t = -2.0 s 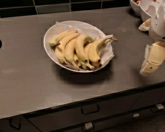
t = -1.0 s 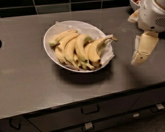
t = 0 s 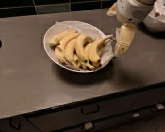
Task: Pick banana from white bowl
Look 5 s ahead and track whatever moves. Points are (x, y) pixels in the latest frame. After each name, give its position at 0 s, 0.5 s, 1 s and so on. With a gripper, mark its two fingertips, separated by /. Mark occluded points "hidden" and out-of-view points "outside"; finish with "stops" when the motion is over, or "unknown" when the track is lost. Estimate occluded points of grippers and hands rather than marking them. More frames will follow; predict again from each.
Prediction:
robot gripper: (108, 14)/(117, 55) (99, 16)/(110, 54) (84, 14)/(96, 48) (72, 12)/(85, 43) (74, 11)/(86, 43) (75, 11)/(92, 44) (77, 12)/(100, 45) (75, 12)/(96, 45) (75, 17)/(93, 44) (77, 20)/(93, 44) (78, 21)/(94, 45)

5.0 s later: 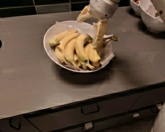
robot gripper: (78, 21)/(94, 45) (78, 22)/(94, 43) (77, 23)/(91, 42) (75, 26)/(88, 44) (75, 32)/(88, 49) (75, 34)/(87, 51) (75, 36)/(87, 52) (75, 33)/(87, 49) (75, 30)/(86, 46) (76, 28)/(86, 44) (76, 30)/(86, 44)

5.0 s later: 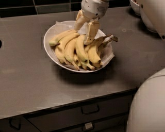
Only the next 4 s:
yellow banana with green tip: (82, 47) (82, 47) (82, 47) (82, 47) (82, 47) (81, 46) (78, 43) (79, 39) (82, 38)
robot gripper: (76, 30)/(86, 44) (76, 31)/(86, 45) (77, 32)/(87, 46) (78, 34)/(87, 46) (78, 35)/(86, 46) (79, 34)/(85, 44) (78, 31)/(84, 40) (81, 28)/(86, 37) (86, 26)/(92, 37)

